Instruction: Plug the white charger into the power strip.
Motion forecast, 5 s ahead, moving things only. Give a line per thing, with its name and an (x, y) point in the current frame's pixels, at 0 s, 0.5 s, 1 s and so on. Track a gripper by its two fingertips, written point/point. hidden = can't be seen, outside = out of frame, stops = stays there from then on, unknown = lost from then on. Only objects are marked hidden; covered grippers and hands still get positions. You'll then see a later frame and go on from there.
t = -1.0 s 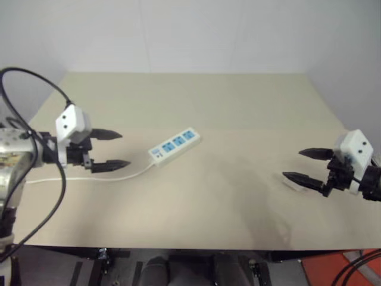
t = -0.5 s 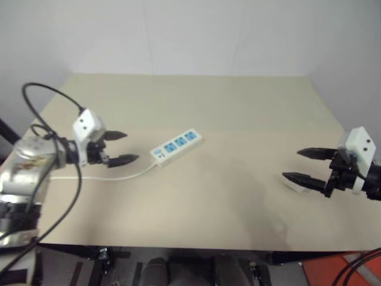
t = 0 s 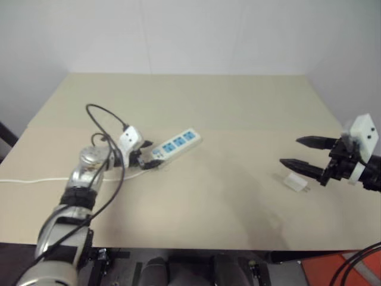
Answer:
white power strip with blue sockets: (176, 147) (176, 145) (183, 159) (203, 187) (205, 187) (205, 187) (205, 187) (204, 187) stops
white charger: (296, 183) (296, 183) (296, 183) (296, 183) (296, 183) (296, 183) (267, 169) (217, 153) (194, 170) (189, 168) (183, 173)
left gripper: (153, 143)/(164, 161) (161, 145)/(172, 160) (167, 154)/(175, 172) (184, 174)/(187, 198) (188, 173)/(191, 197) (187, 174)/(190, 198) (186, 175)/(190, 198) (185, 174)/(189, 198) (184, 174)/(188, 198) stops
right gripper: (295, 140)/(279, 160) (294, 139)/(277, 159) (293, 143)/(276, 161) (300, 159)/(286, 176) (298, 174)/(286, 190) (292, 174)/(282, 188) (262, 160)/(255, 169) (211, 146)/(206, 153) (190, 162)/(185, 172) (185, 160)/(180, 169) (178, 165)/(174, 174)

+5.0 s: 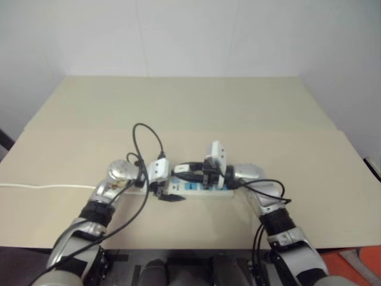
white charger: (183, 173) (183, 171) (185, 172) (188, 172) (195, 175) (187, 175) (187, 177) (187, 177) (187, 177) (190, 177) (191, 178)
left gripper: (182, 175)/(186, 198) (181, 175)/(185, 198) (181, 175)/(185, 198) (182, 175)/(186, 198) (183, 175)/(187, 199) (178, 175)/(182, 198) (178, 176)/(183, 199) (178, 176)/(182, 200) (179, 176)/(183, 200) (174, 174)/(176, 201) (143, 167)/(140, 195)
right gripper: (178, 165)/(174, 174) (179, 163)/(174, 173) (180, 164)/(175, 173) (183, 164)/(179, 174) (190, 166)/(186, 176) (183, 166)/(179, 178) (183, 168)/(179, 180) (184, 168)/(180, 182) (191, 165)/(189, 188) (218, 160)/(216, 183) (255, 158)/(250, 181)

